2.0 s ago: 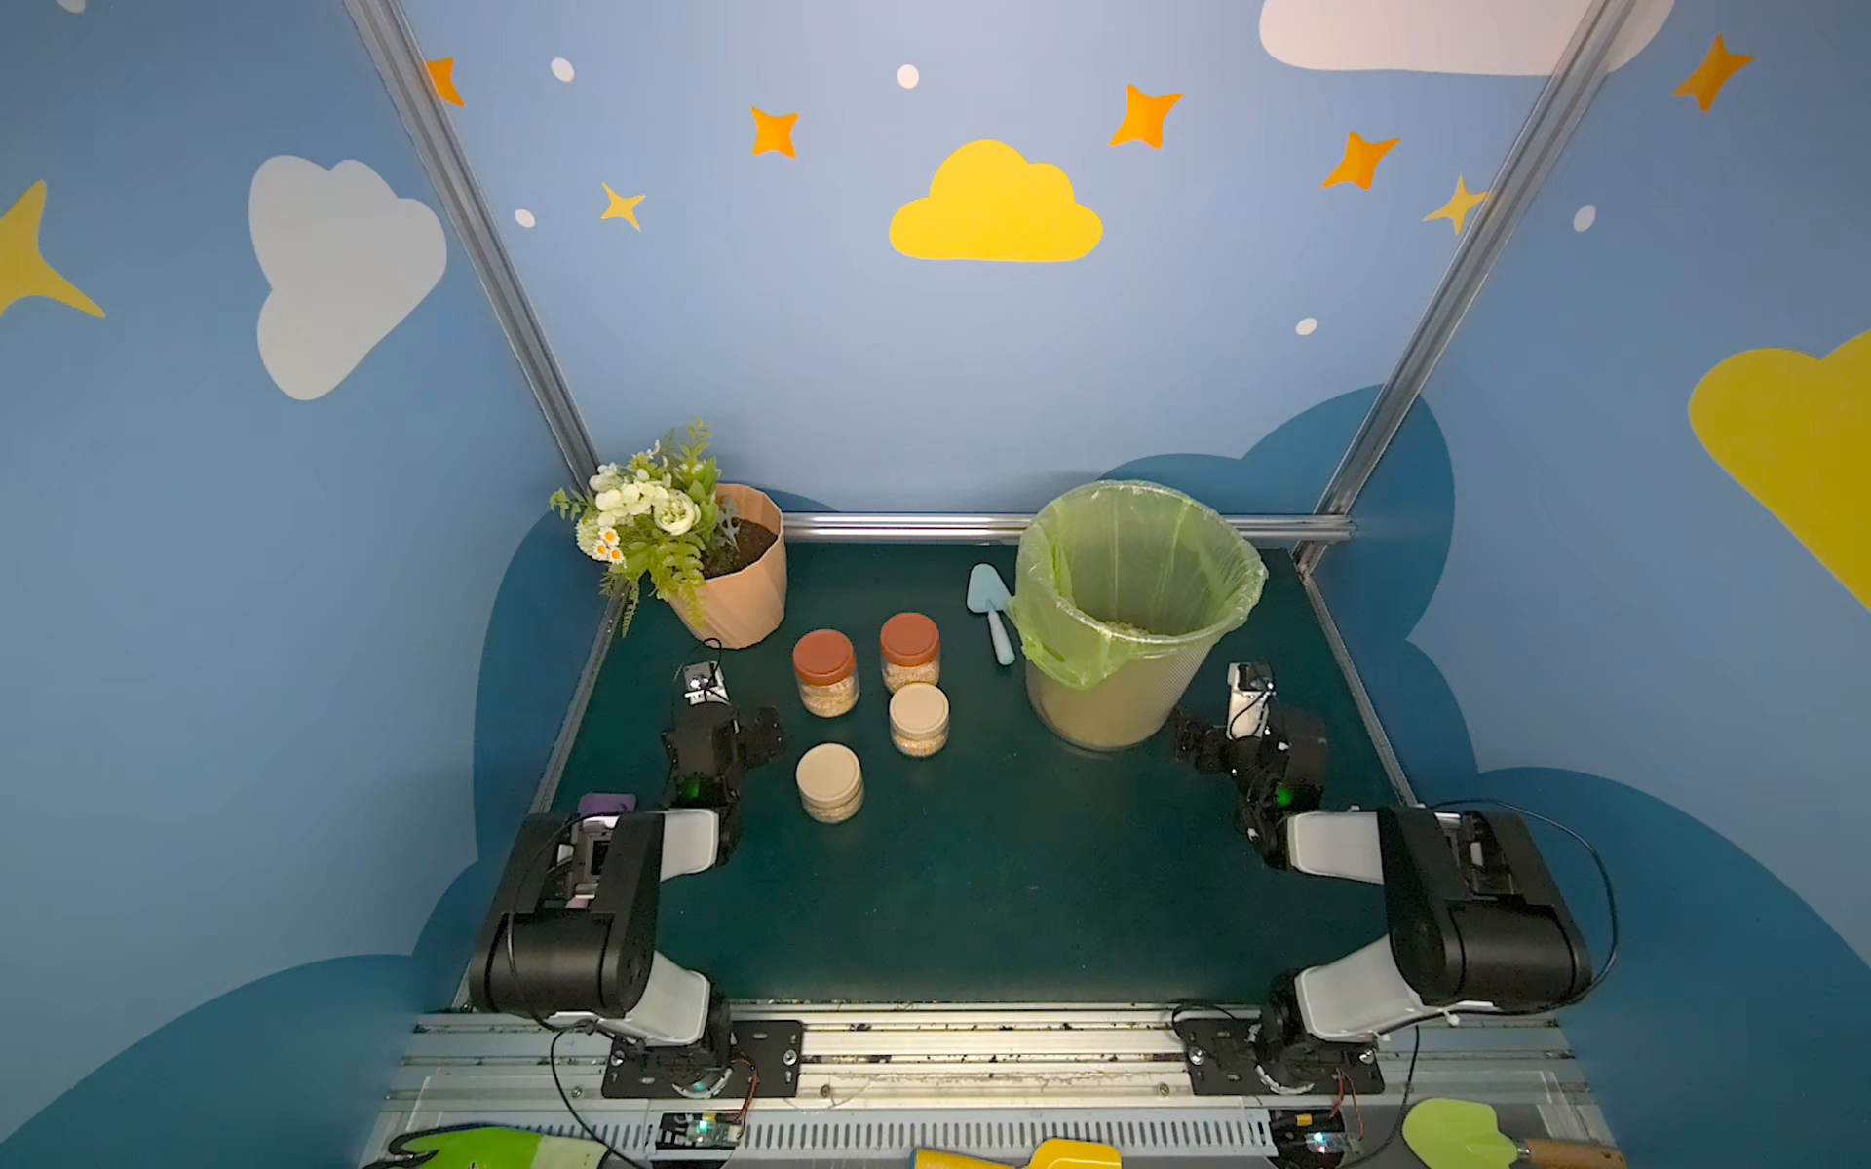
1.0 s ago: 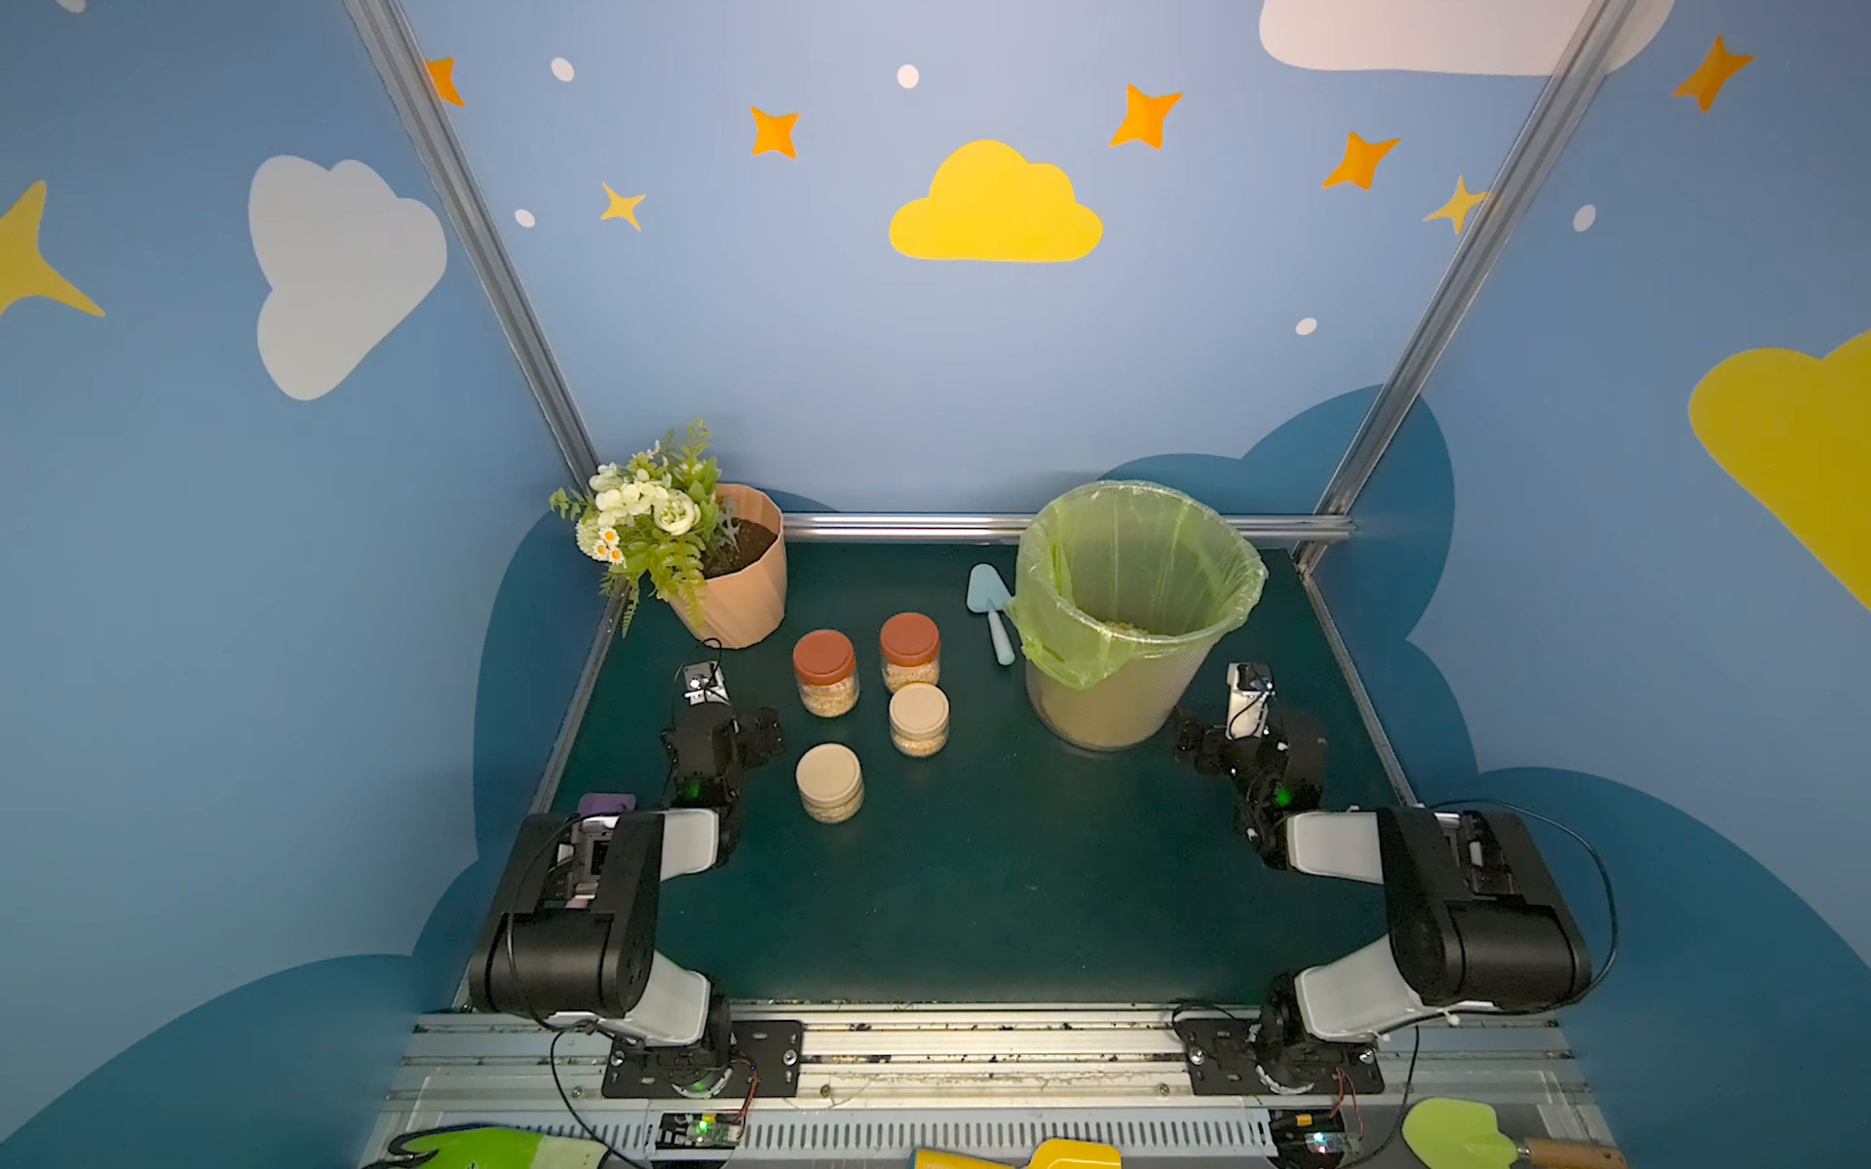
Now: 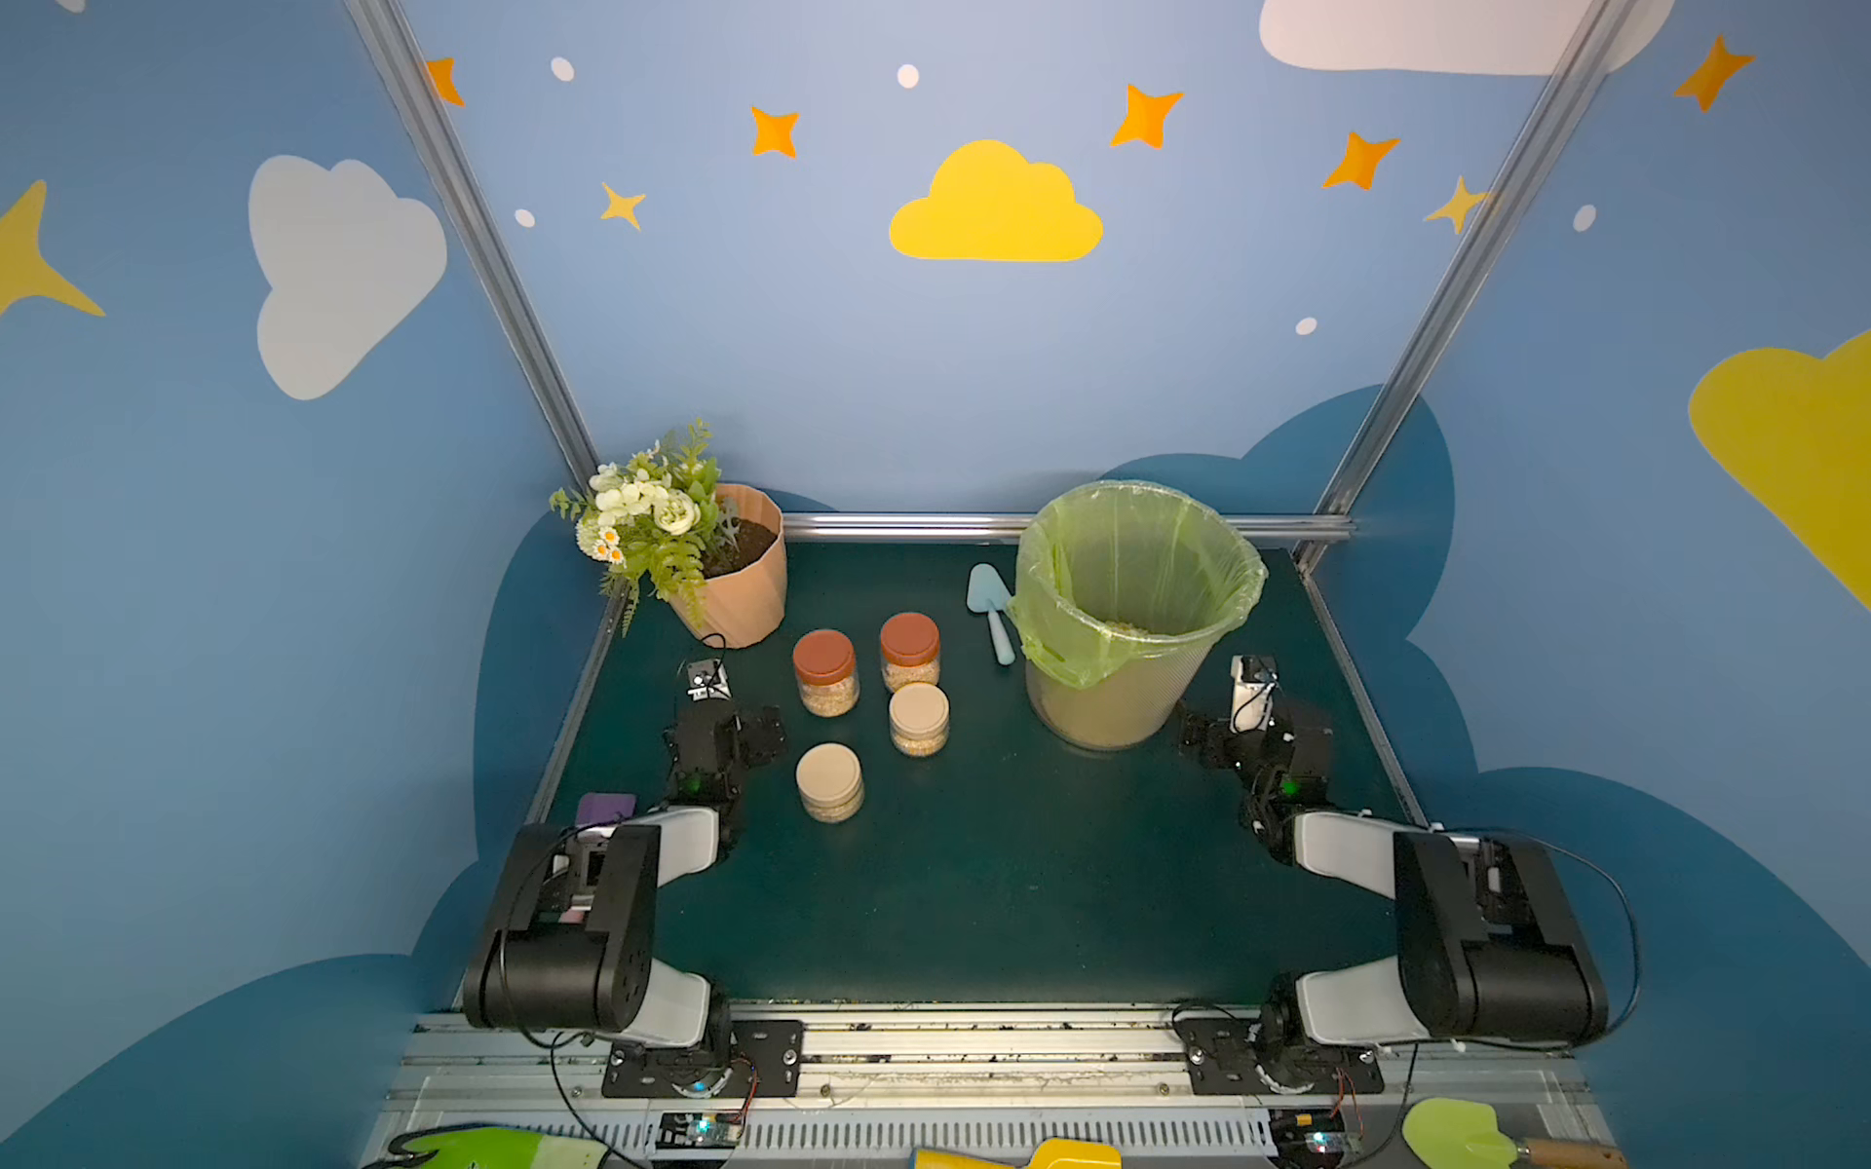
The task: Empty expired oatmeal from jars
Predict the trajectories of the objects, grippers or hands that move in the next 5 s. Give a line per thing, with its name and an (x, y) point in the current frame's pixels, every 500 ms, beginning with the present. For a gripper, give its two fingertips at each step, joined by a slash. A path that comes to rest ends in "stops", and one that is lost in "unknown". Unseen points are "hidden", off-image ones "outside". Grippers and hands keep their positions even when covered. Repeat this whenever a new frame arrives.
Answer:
clear oatmeal jar: (830, 786) (830, 786) (830, 786) (830, 786) (830, 786) (830, 786) (827, 786) (828, 786) (840, 776) (884, 747) (983, 708)
beige jar lid: (827, 772) (827, 772) (827, 772) (827, 772) (827, 772) (827, 772) (824, 772) (826, 772) (837, 761) (882, 728) (984, 684)
left gripper: (772, 707)/(786, 736) (734, 675)/(763, 716) (729, 707)/(762, 745) (725, 738)/(761, 774) (721, 759)/(760, 792) (719, 763)/(760, 792) (719, 764)/(760, 793) (719, 766)/(760, 795) (724, 754)/(764, 786) (755, 733)/(792, 772) (853, 743)/(891, 780)
right gripper: (1178, 739)/(1190, 710) (1196, 722)/(1196, 678) (1078, 767)/(1090, 727) (960, 812)/(984, 777) (869, 827)/(901, 792) (819, 798)/(851, 757) (803, 810)/(831, 757) (801, 807)/(834, 757) (812, 793)/(847, 747) (857, 756)/(893, 716) (951, 696)/(992, 669)

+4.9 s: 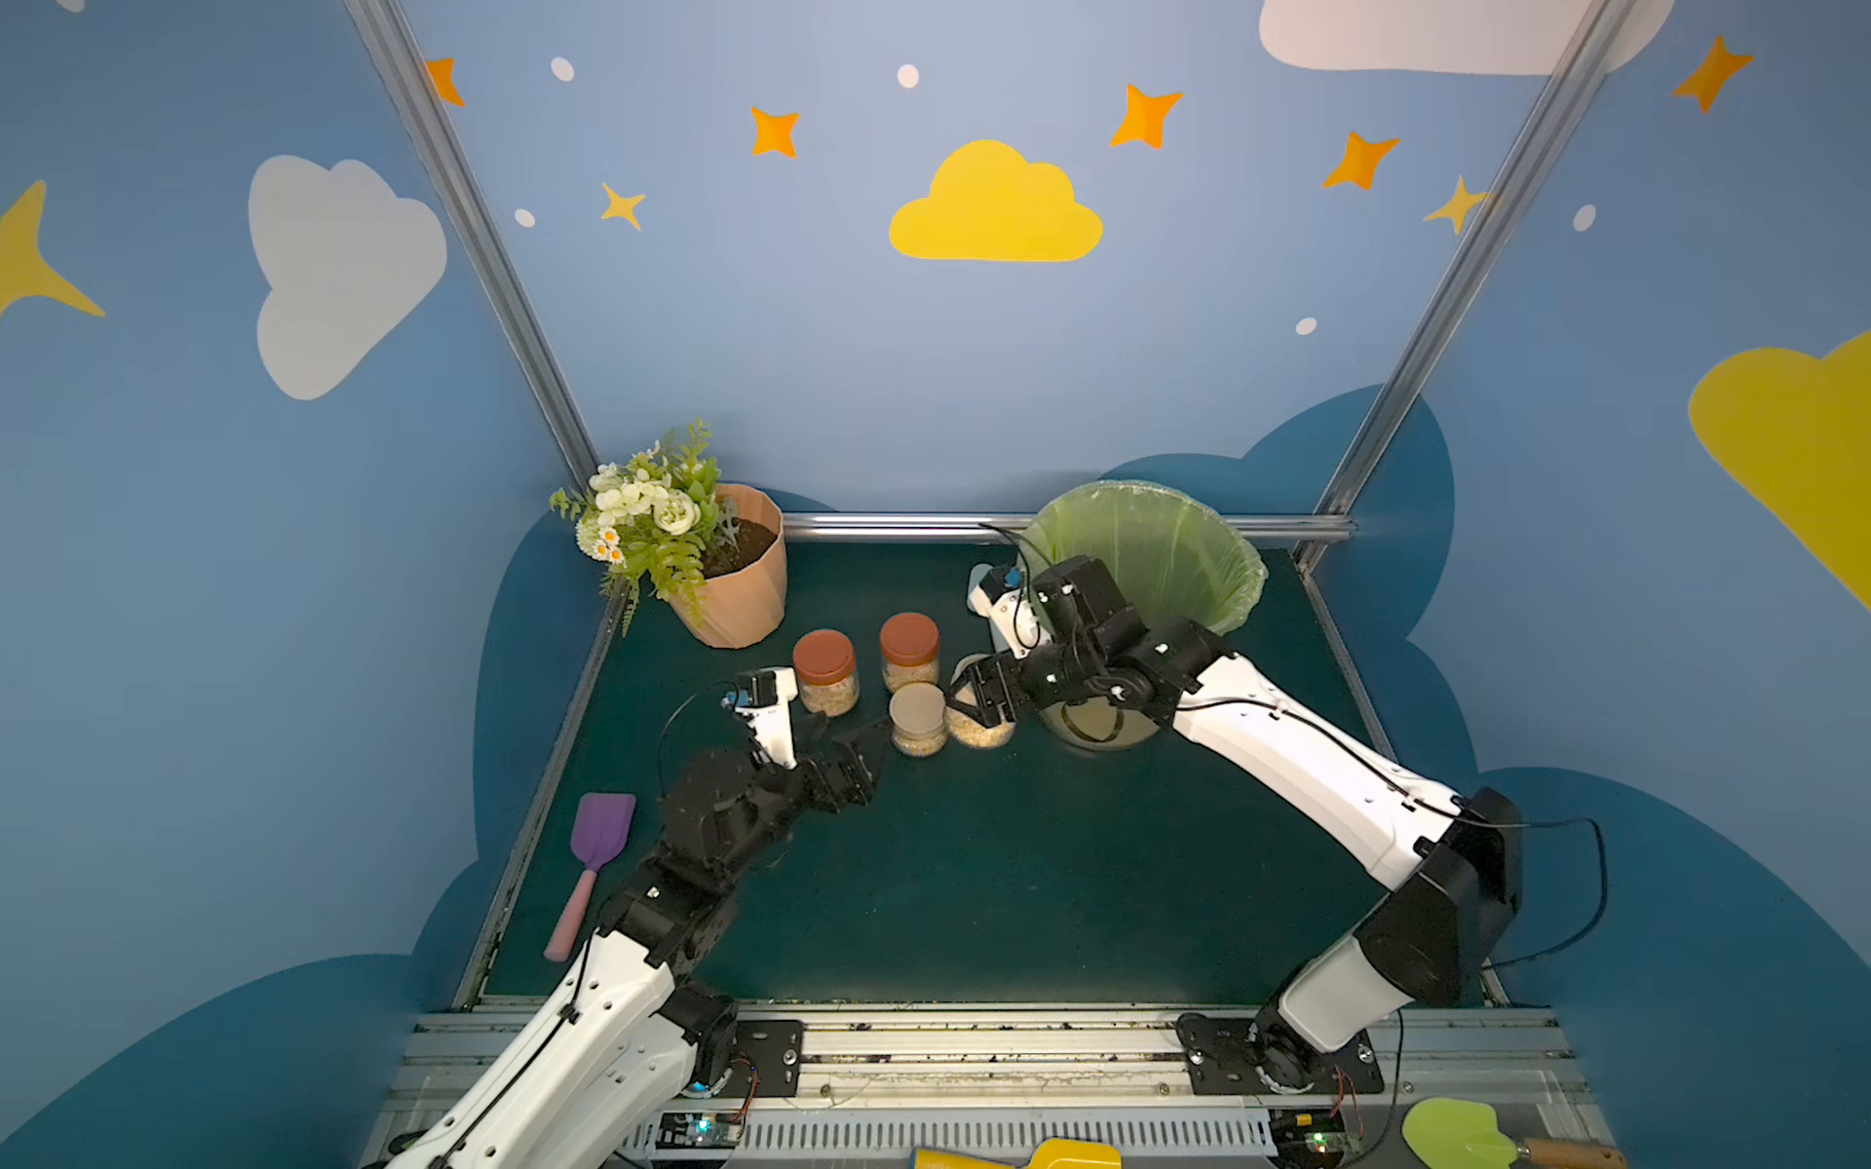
left gripper: (839, 742)/(874, 783) (908, 745)/(960, 769) (935, 734)/(991, 763) (944, 722)/(1000, 758) (944, 716)/(994, 745) (944, 715)/(994, 744) (941, 706)/(993, 735) (939, 696)/(988, 728) (943, 679)/(986, 730) stops
right gripper: (950, 696)/(991, 669) (955, 698)/(996, 669) (952, 701)/(991, 671) (947, 704)/(985, 672) (947, 704)/(985, 669) (947, 704)/(985, 669) (951, 705)/(984, 667) (961, 709)/(1001, 668) (1001, 676)/(1029, 637) (985, 669)/(1014, 627) (975, 674)/(997, 632)

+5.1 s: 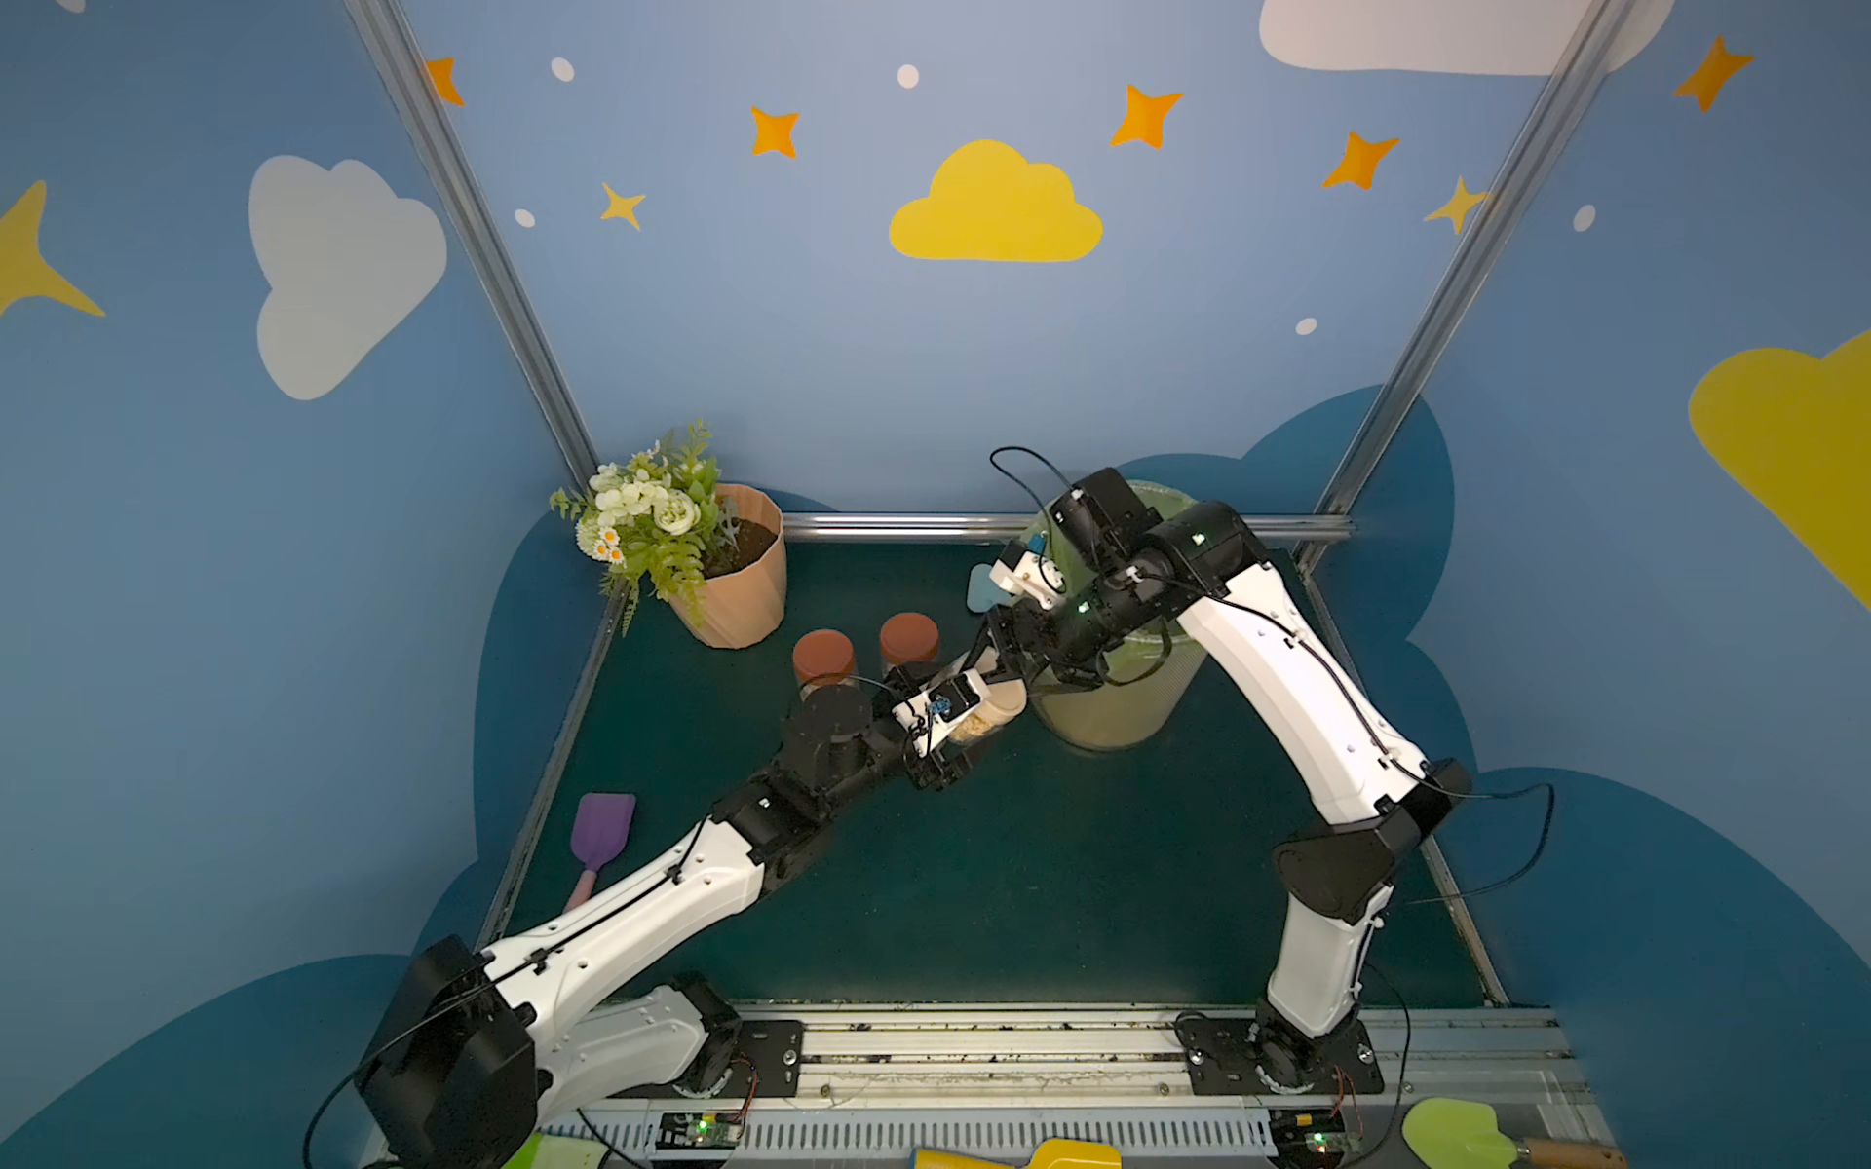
right gripper: (973, 675)/(994, 634) (969, 697)/(992, 647) (983, 737)/(999, 678) (984, 745)/(993, 682) (980, 727)/(995, 669) (976, 694)/(1002, 647) (962, 665)/(994, 630) (957, 665)/(988, 636) (960, 672)/(987, 644) (968, 687)/(982, 649) (953, 714)/(992, 673)

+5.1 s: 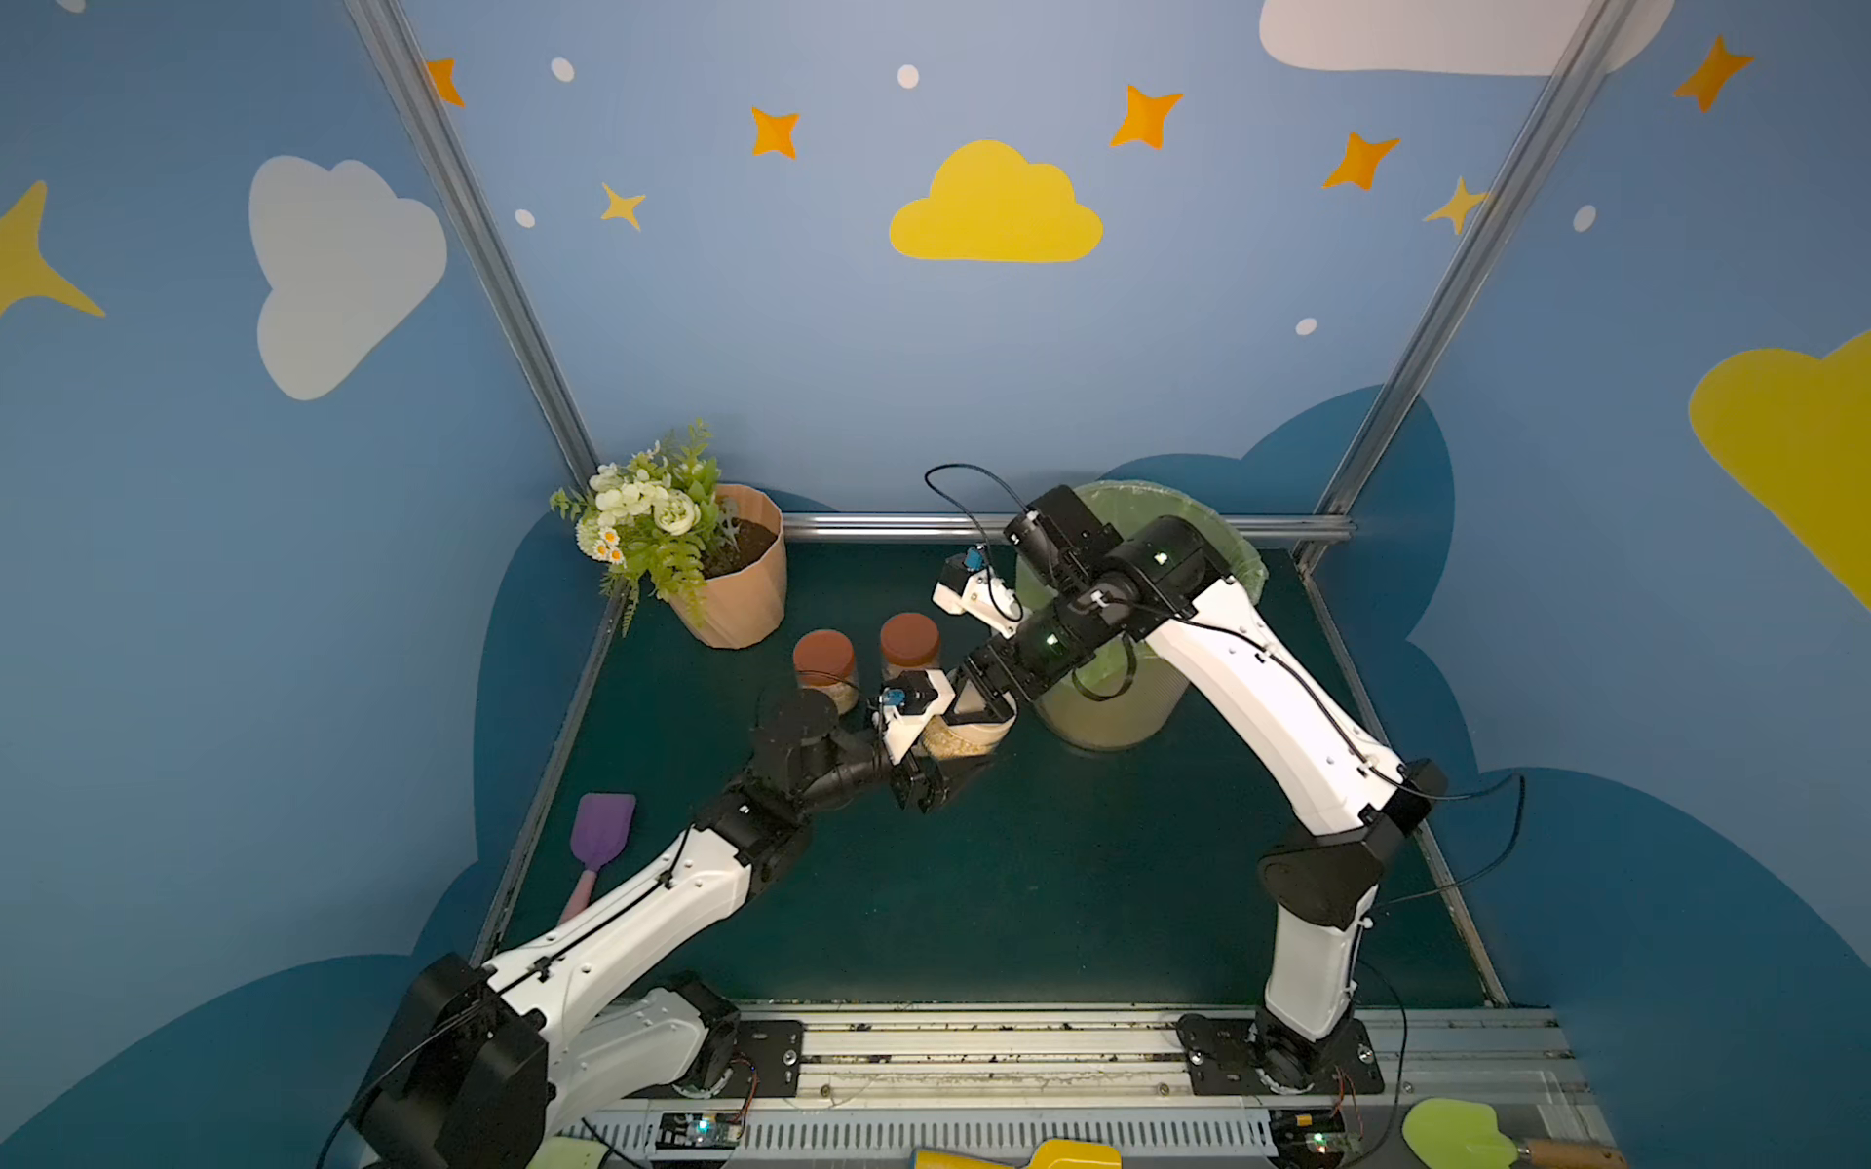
clear oatmeal jar: (968, 719) (956, 742) (947, 749) (926, 756) (882, 769) (822, 785) (799, 793) stops
beige jar lid: (979, 698) (968, 719) (968, 722) (986, 720) (989, 743) (949, 797) (931, 823) stops
left gripper: (938, 704)/(985, 760) (930, 731)/(979, 786) (921, 736)/(972, 792) (899, 743)/(953, 793) (857, 761)/(914, 798) (798, 779)/(860, 806) (775, 787)/(840, 810) stops
right gripper: (950, 719)/(994, 678) (953, 754)/(985, 696) (965, 764)/(985, 694) (984, 757)/(1000, 689) (980, 774)/(1004, 719) (929, 816)/(970, 784) (908, 837)/(955, 814) stops

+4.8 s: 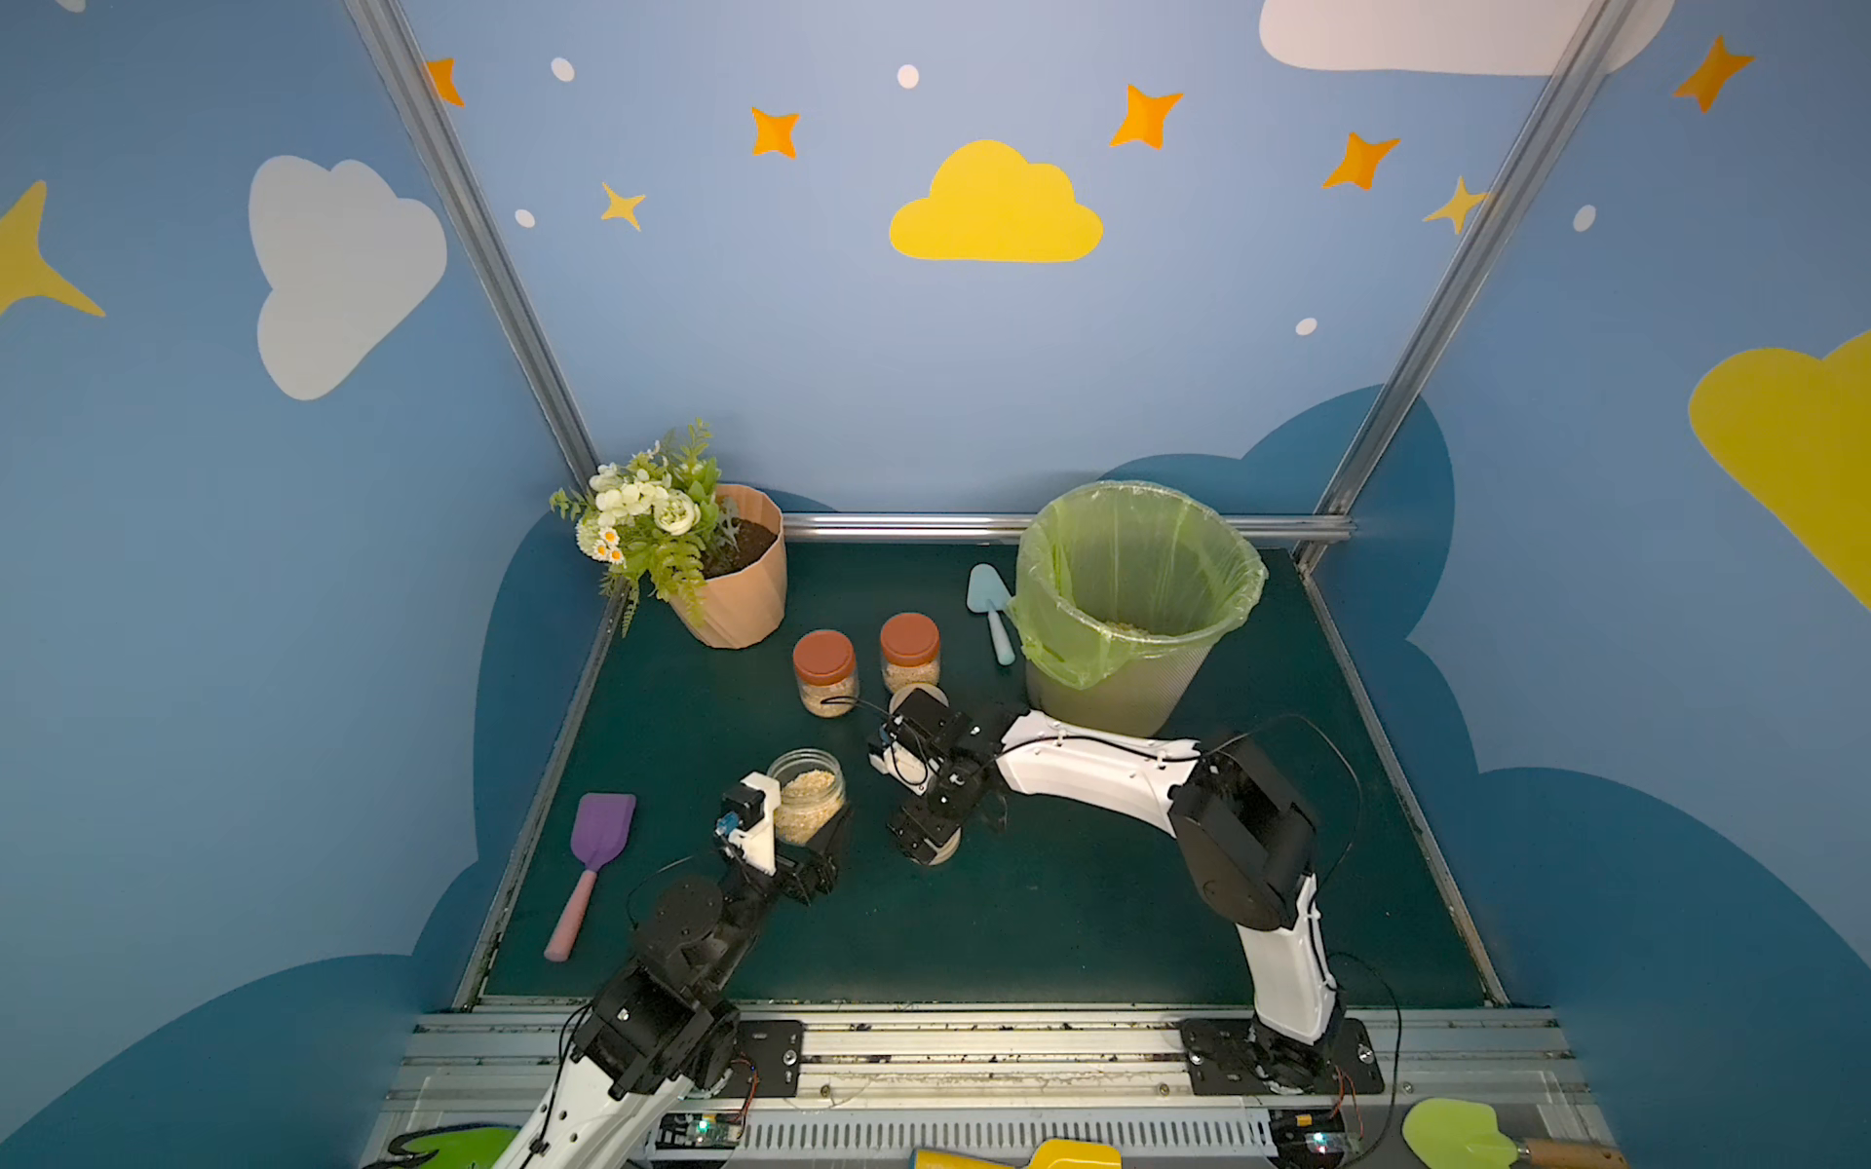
clear oatmeal jar: (804, 795) (807, 795) (836, 774) (921, 678) (1038, 596) (1080, 573) (1101, 563) (1108, 560) (1119, 553) (1131, 538) (1128, 538)
left gripper: (778, 789)/(842, 812) (781, 789)/(848, 812) (810, 766)/(871, 798) (898, 669)/(959, 701) (1014, 587)/(1073, 628) (1054, 567)/(1106, 612) (1075, 555)/(1125, 603) (1084, 550)/(1133, 601) (1090, 540)/(1142, 592) (1093, 529)/(1131, 541) (1085, 529)/(1111, 529)
right gripper: (898, 845)/(959, 824) (903, 842)/(959, 824) (933, 801)/(971, 804) (1032, 745)/(1014, 704) (1114, 672)/(1079, 617) (1097, 624)/(1079, 583) (1095, 601)/(1082, 561) (1102, 593)/(1087, 547) (1118, 580)/(1097, 526) (1143, 547)/(1120, 494) (1131, 549)/(1108, 500)

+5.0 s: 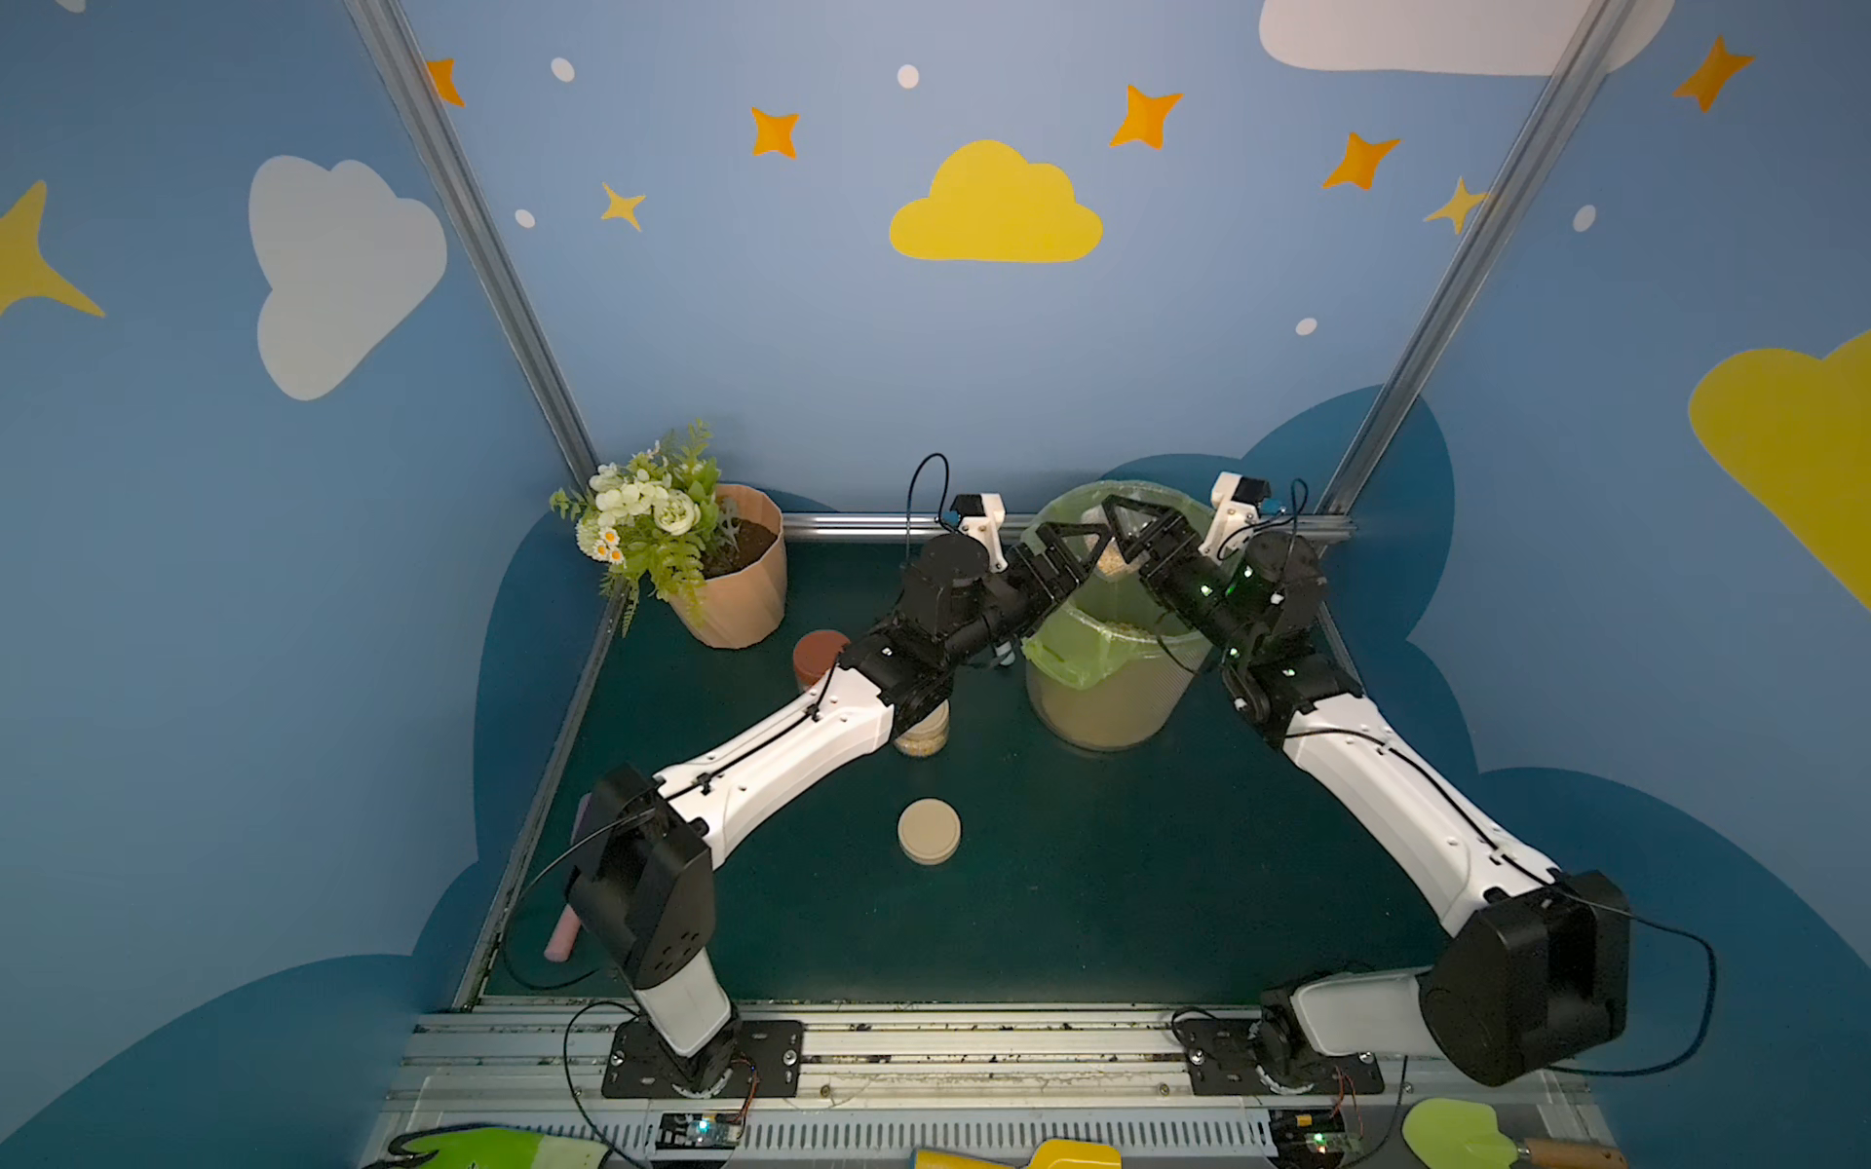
clear oatmeal jar: (1128, 538) (1120, 536) (1114, 529) (1105, 523) (1102, 517) (1100, 512) (1099, 509) (1102, 503) (1108, 482) stops
left gripper: (1085, 529)/(1111, 529) (1081, 525)/(1103, 513) (1082, 517)/(1102, 494) (1079, 511)/(1099, 479) (1073, 506)/(1090, 473) (1073, 502)/(1090, 467) (1073, 500)/(1090, 462) (1082, 494)/(1099, 459) (1090, 479)/(1108, 435) stops
right gripper: (1131, 549)/(1108, 500) (1127, 545)/(1108, 494) (1126, 538)/(1111, 485) (1117, 532)/(1105, 482) (1114, 526)/(1099, 476) (1112, 523)/(1099, 473) (1111, 520)/(1099, 471) (1117, 523)/(1108, 473) (1123, 526)/(1117, 476) (1128, 555)/(1111, 511) (1132, 575)/(1113, 541)

